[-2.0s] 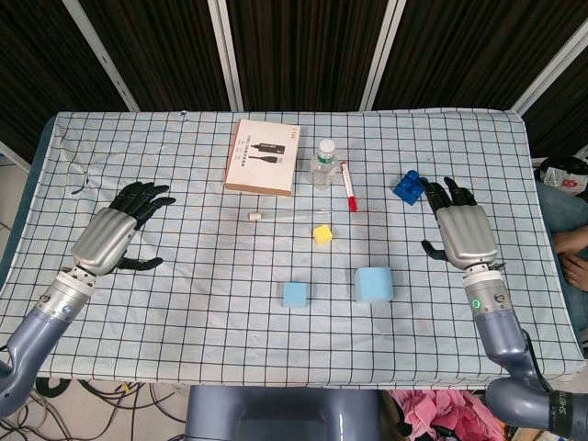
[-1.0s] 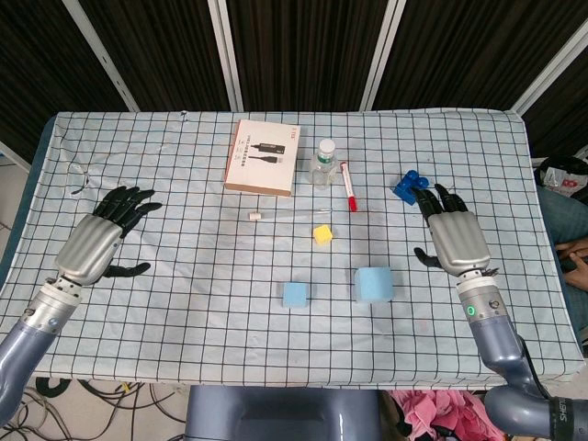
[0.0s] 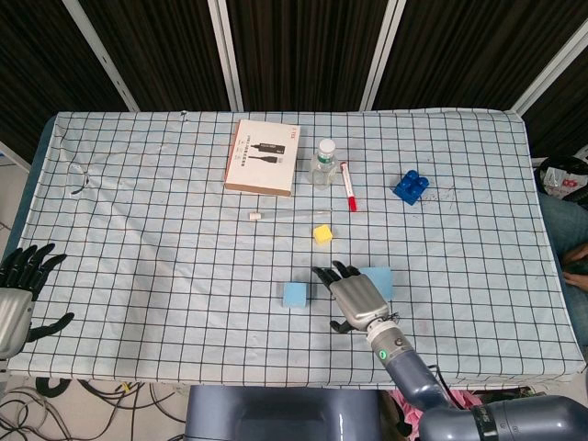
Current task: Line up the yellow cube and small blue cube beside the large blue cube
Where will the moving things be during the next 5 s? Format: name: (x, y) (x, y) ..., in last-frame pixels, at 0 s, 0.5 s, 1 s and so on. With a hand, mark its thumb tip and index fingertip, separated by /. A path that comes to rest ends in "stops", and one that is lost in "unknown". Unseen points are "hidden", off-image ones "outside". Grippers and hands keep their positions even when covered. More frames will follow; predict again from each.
small light blue cube: (295, 295) (295, 295) (295, 295) (295, 295) (295, 295) (295, 295) (298, 292) (321, 283) (334, 283) (340, 285) (344, 286)
right robot hand: (332, 322)/(312, 268) (310, 316)/(297, 263) (300, 312)/(288, 260) (292, 310)/(279, 258) (286, 310)/(273, 258) (286, 307)/(275, 256) (289, 304)/(278, 256) (312, 296)/(298, 247) (325, 295)/(310, 247) (330, 298)/(316, 251) (335, 298)/(320, 252)

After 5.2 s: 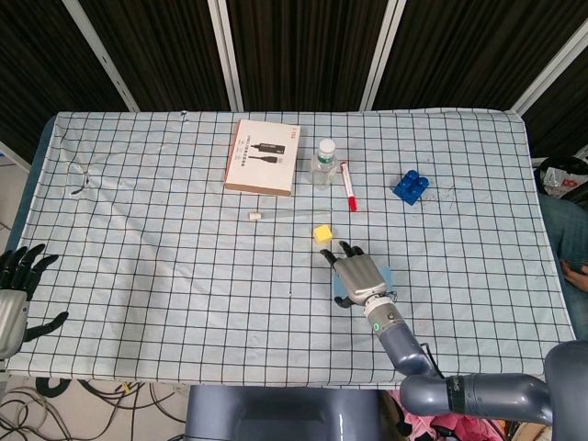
left robot hand: (68, 313)/(58, 255) (67, 313)/(57, 255) (66, 312)/(56, 255) (66, 312)/(56, 255) (64, 312)/(53, 255) (61, 310)/(50, 253) (58, 309)/(46, 252) (56, 308)/(43, 252) (55, 308)/(41, 252) stops
right robot hand: (336, 298)/(322, 252) (339, 298)/(325, 251) (339, 297)/(325, 252) (339, 300)/(325, 254) (333, 291)/(316, 243) (327, 259)/(309, 211) (329, 242)/(308, 199) (325, 245)/(303, 204) (322, 245)/(301, 205) stops

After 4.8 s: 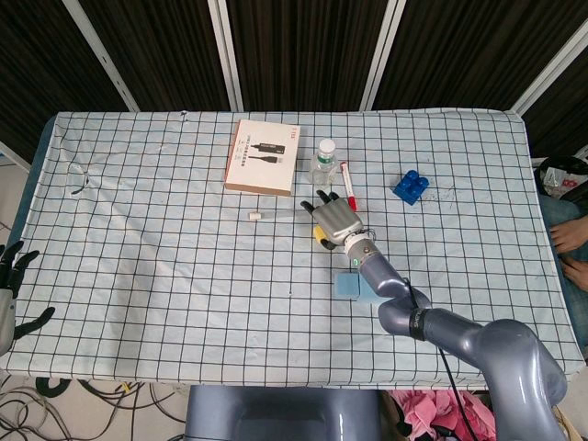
yellow cube: (322, 233) (323, 234) (321, 233) (315, 254) (324, 270) (311, 285) (315, 284) (318, 285) (321, 285) stops
left robot hand: (53, 308)/(39, 252) (53, 308)/(38, 252) (53, 308)/(38, 252) (58, 310)/(44, 254) (62, 314)/(51, 257) stops
right robot hand: (322, 241)/(301, 203) (322, 241)/(302, 204) (320, 241)/(301, 203) (314, 260)/(299, 220) (322, 278)/(312, 234) (308, 293)/(300, 250) (312, 292)/(303, 248) (315, 293)/(306, 249) (318, 293)/(309, 250) stops

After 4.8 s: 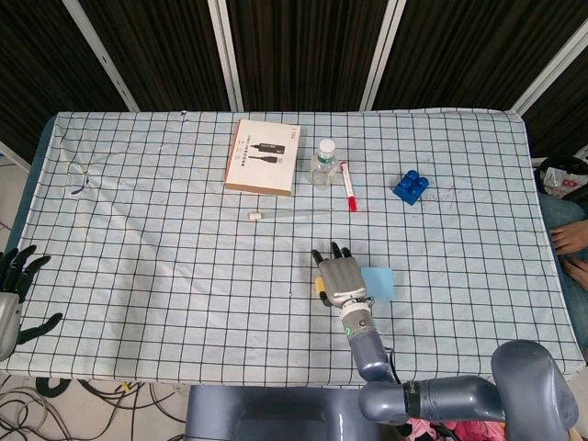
right robot hand: (322, 293)/(312, 252) (322, 296)/(311, 254) (321, 298)/(310, 255) (316, 301)/(304, 258) (307, 311)/(290, 269) (310, 313)/(291, 273) (316, 312)/(297, 272) (321, 311)/(302, 272) (318, 311)/(299, 270) (340, 294)/(324, 247) (444, 289)/(447, 231)

